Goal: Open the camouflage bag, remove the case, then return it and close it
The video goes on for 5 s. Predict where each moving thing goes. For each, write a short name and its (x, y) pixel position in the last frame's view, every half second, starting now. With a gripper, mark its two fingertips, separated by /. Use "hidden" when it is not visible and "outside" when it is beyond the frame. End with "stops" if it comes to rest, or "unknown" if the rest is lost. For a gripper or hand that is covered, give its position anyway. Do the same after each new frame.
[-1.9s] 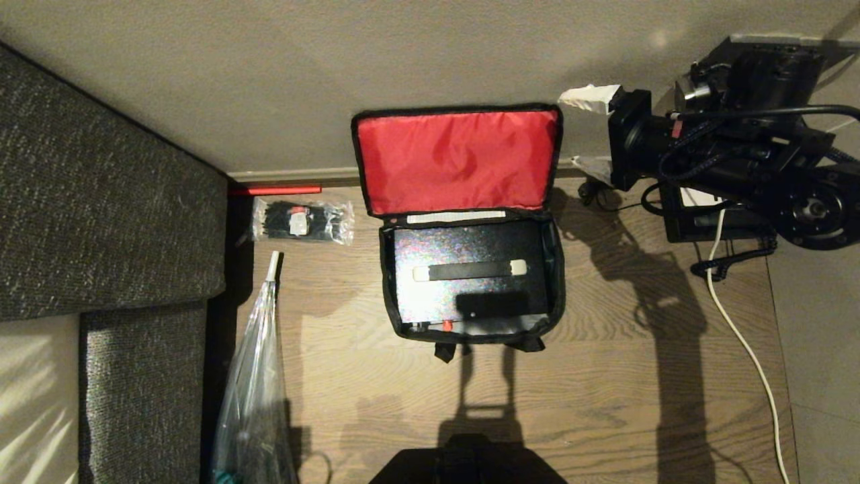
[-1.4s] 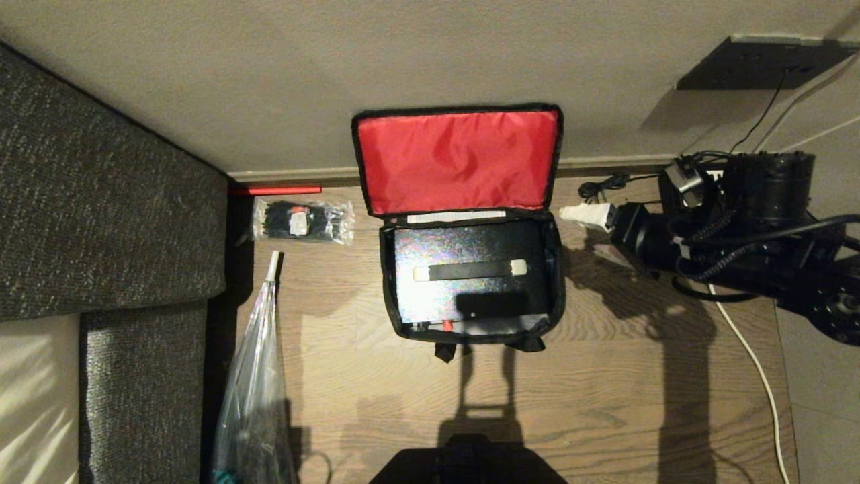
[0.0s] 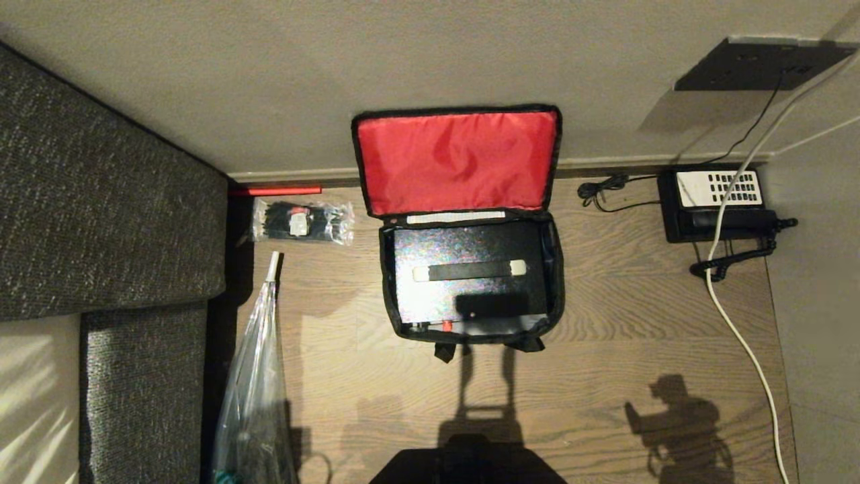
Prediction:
camouflage bag with red lining: (462, 226) (462, 226) (462, 226) (462, 226) (462, 228) (460, 238) (460, 253) (460, 259) (459, 256) (459, 250) (458, 243)
black case with handle: (470, 276) (470, 276) (470, 276) (470, 276) (470, 277) (469, 283) (467, 293) (467, 297) (466, 294) (465, 288) (465, 281)
robot's right gripper: (805, 483)/outside (838, 483)/outside outside outside outside outside outside outside outside outside outside

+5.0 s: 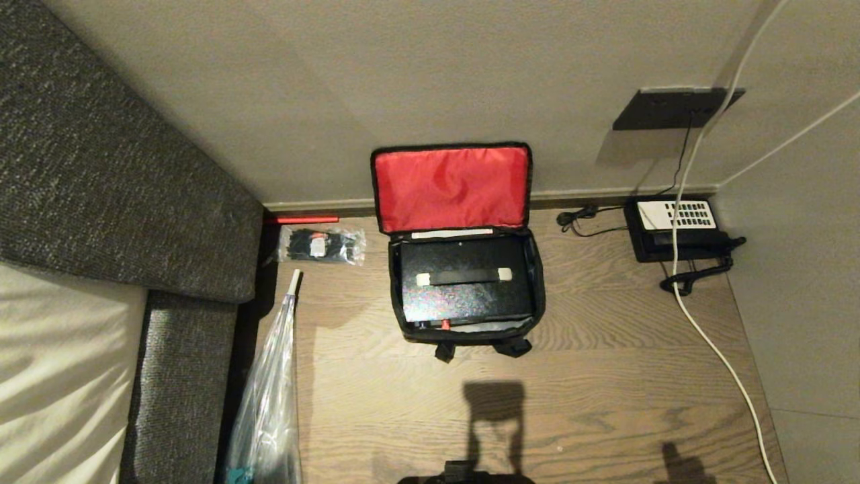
robot's right gripper: outside outside outside (613, 288)/(614, 287) (506, 288)/(525, 276) (499, 298)/(534, 268) (490, 287)/(518, 245) (475, 280)/(496, 238) (477, 284)/(498, 244) (468, 281)/(489, 242) (471, 281)/(484, 243)

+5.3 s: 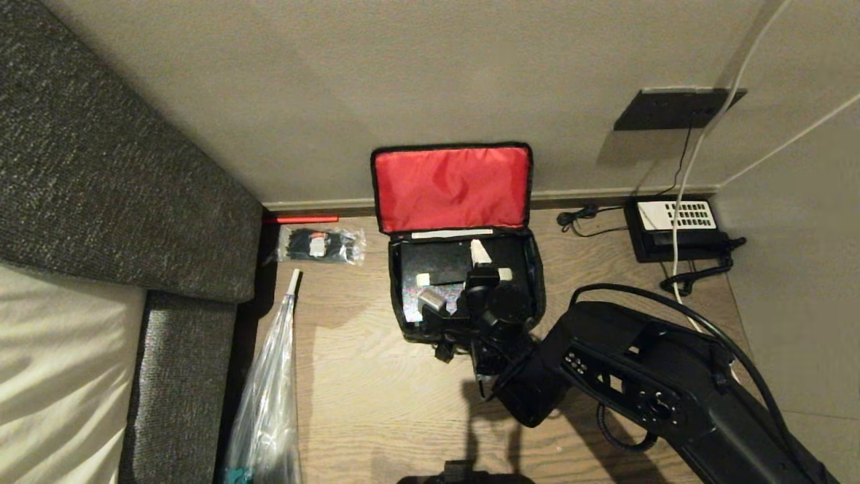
camouflage bag with red lining: (458, 243) (458, 243) (458, 243) (458, 243) (458, 243) (457, 241) (457, 241) (457, 241) (461, 238) (466, 238) (474, 236)
black case with handle: (465, 281) (465, 281) (465, 281) (465, 281) (465, 281) (465, 278) (465, 277) (465, 277) (469, 276) (474, 276) (476, 258)
robot's right gripper: (466, 274)/(477, 237) (467, 270)/(478, 234) (474, 273)/(479, 236) (471, 274)/(480, 239) (469, 258)/(481, 224) (474, 249)/(486, 216) (474, 252)/(486, 218) (475, 250)/(482, 228) (477, 240)/(478, 237) (481, 239)/(482, 236) (486, 236)/(488, 233)

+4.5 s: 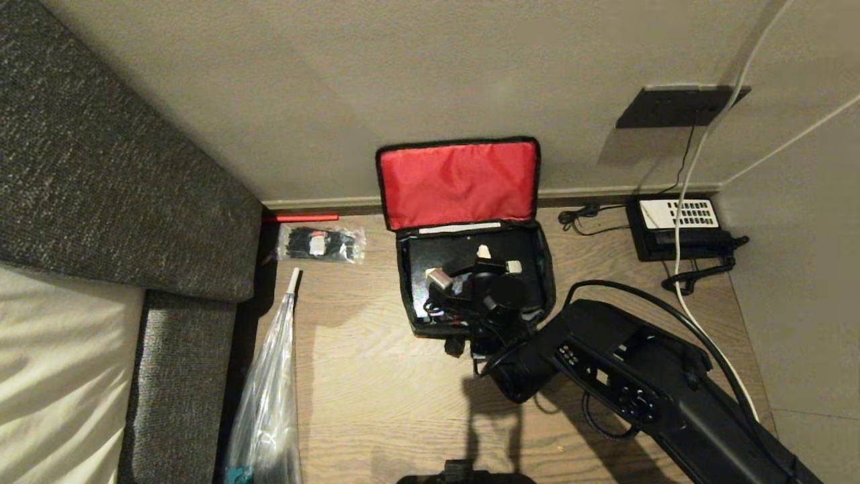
camouflage bag with red lining: (466, 238) (475, 236) (482, 234) stops
black case with handle: (474, 276) (477, 257) (474, 239) (476, 235) (559, 246) (620, 253) (656, 264) (651, 279) (642, 285) (634, 290) (634, 290)
robot's right gripper: (482, 240)/(483, 237) (487, 232)/(488, 229) (485, 189)/(488, 184) (495, 180)/(498, 175) (589, 181)/(593, 175) (722, 189)/(728, 184) (758, 215)/(764, 211) (714, 249)/(719, 246) (669, 260)/(675, 256) (646, 290)/(675, 270) (666, 267)/(673, 262)

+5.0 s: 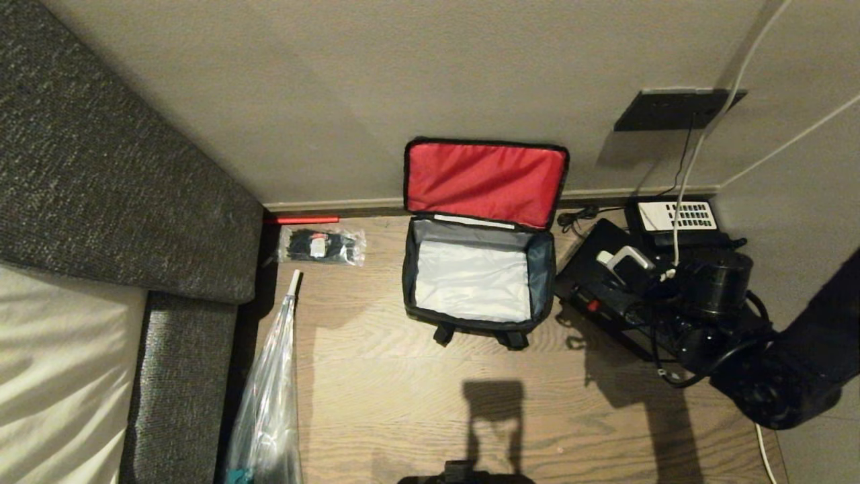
robot's right gripper: (666, 267)/(673, 262) (756, 260)/(758, 259) outside outside outside outside outside outside outside outside outside

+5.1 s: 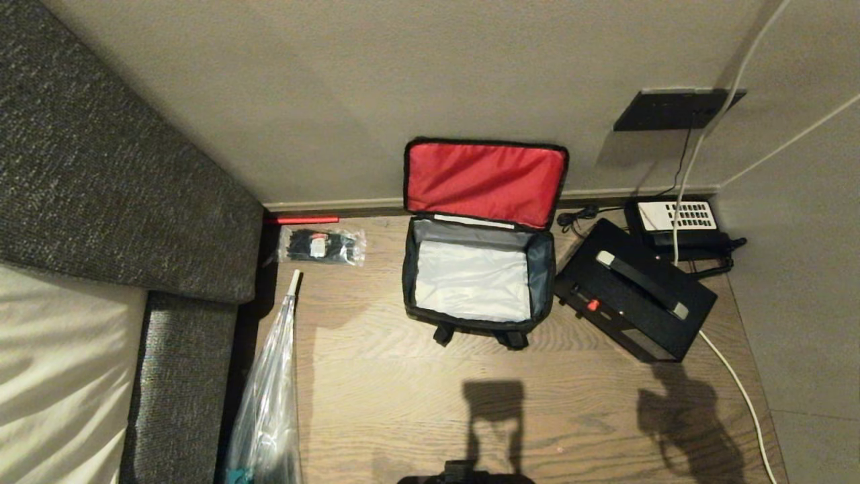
robot's right gripper: outside (647, 271)/(655, 272) (611, 268)/(644, 256) (638, 268)/(682, 238) (650, 273)/(694, 239) (638, 280)/(681, 245) (632, 278)/(674, 246) (639, 266)/(682, 237) (650, 271)/(675, 253) (655, 265)/(659, 262) (668, 255)/(672, 252)

